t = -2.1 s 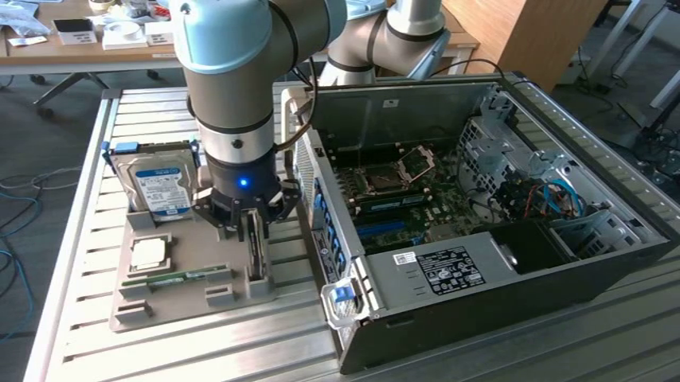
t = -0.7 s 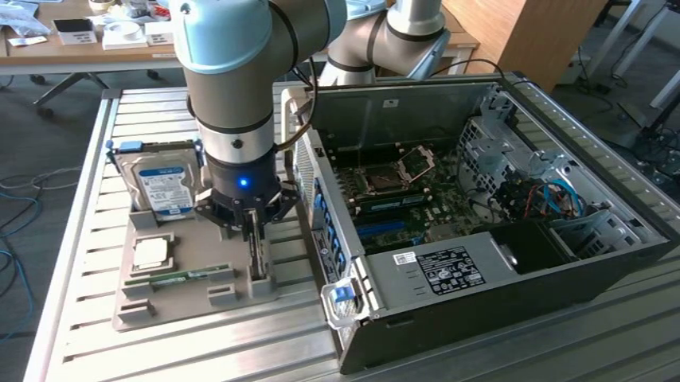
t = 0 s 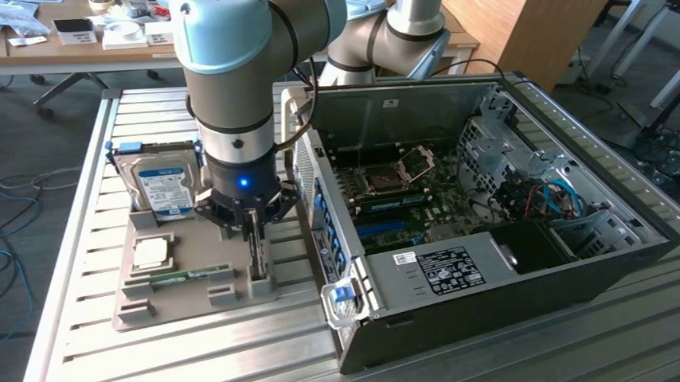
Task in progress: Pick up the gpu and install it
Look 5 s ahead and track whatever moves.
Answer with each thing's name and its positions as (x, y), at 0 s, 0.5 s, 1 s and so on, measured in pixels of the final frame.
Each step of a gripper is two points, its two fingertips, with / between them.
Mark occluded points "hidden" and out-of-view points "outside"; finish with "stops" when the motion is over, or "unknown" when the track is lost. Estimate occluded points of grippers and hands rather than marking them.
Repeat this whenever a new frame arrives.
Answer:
graphics card: (255, 240) (255, 240) (255, 238) (254, 235) (254, 226) (252, 216) (251, 205) (249, 193) (247, 179) (246, 166) (244, 151)
gripper: (259, 235)/(247, 237) (259, 235)/(247, 237) (259, 235)/(247, 236) (259, 232)/(246, 233) (258, 223)/(245, 225) (257, 213)/(244, 215) (256, 202)/(243, 204) (255, 191)/(241, 192) (254, 178)/(240, 180) (253, 165)/(238, 166) (251, 150)/(236, 152)

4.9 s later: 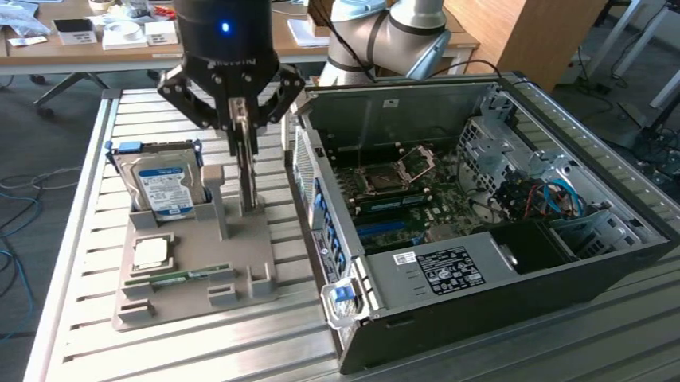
graphics card: (244, 155) (244, 144) (244, 139) (245, 138) (254, 137) (267, 135) (284, 133) (302, 131) (319, 129) (341, 127) (360, 125)
gripper: (252, 153)/(236, 155) (250, 139)/(235, 140) (250, 136)/(234, 137) (250, 136)/(234, 137) (258, 135)/(242, 137) (270, 134)/(254, 135) (285, 132)/(270, 134) (300, 131)/(285, 132) (317, 129)/(302, 130) (334, 127)/(320, 128) (356, 125)/(343, 126)

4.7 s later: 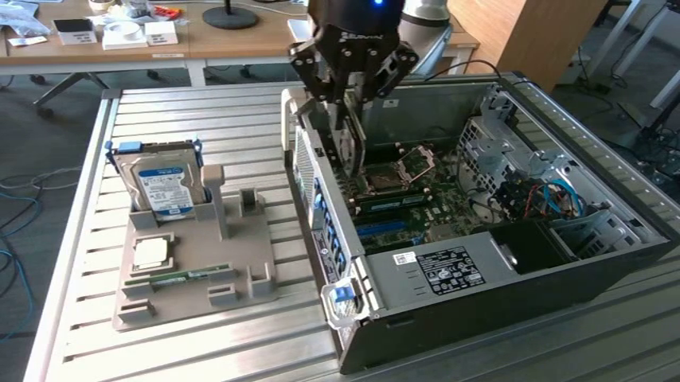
graphics card: (350, 126) (367, 125) (384, 123) (401, 122) (411, 121) (421, 121) (429, 120) (435, 119) (443, 119) (450, 118) (453, 117)
gripper: (341, 126)/(327, 127) (363, 124)/(350, 125) (381, 122)/(368, 123) (397, 120)/(384, 121) (410, 119)/(398, 119) (420, 118)/(408, 118) (428, 117)/(416, 118) (434, 116)/(422, 117) (442, 115)/(431, 116) (453, 114)/(442, 115) (454, 114)/(443, 115)

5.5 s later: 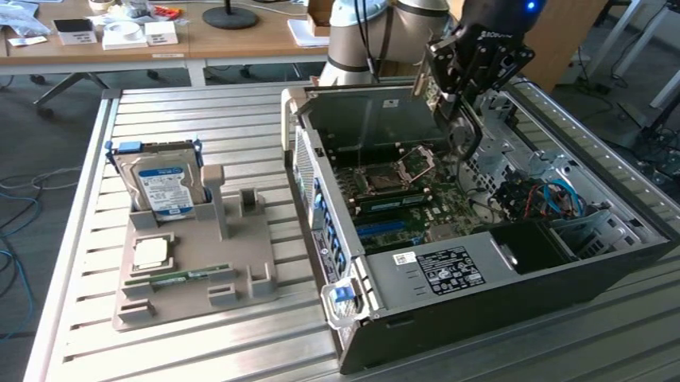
graphics card: (456, 117) (465, 115) (474, 114) (484, 112) (489, 111) stops
gripper: (458, 114)/(446, 115) (465, 113)/(453, 114) (476, 112)/(465, 113) (487, 111)/(477, 112) (495, 111)/(484, 111) stops

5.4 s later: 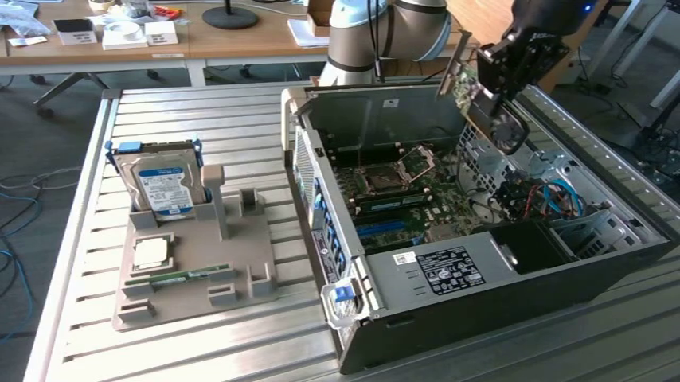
graphics card: (489, 111) (486, 111) (484, 111) (482, 111) (480, 111) (478, 112) (476, 113) (475, 114) (474, 115) stops

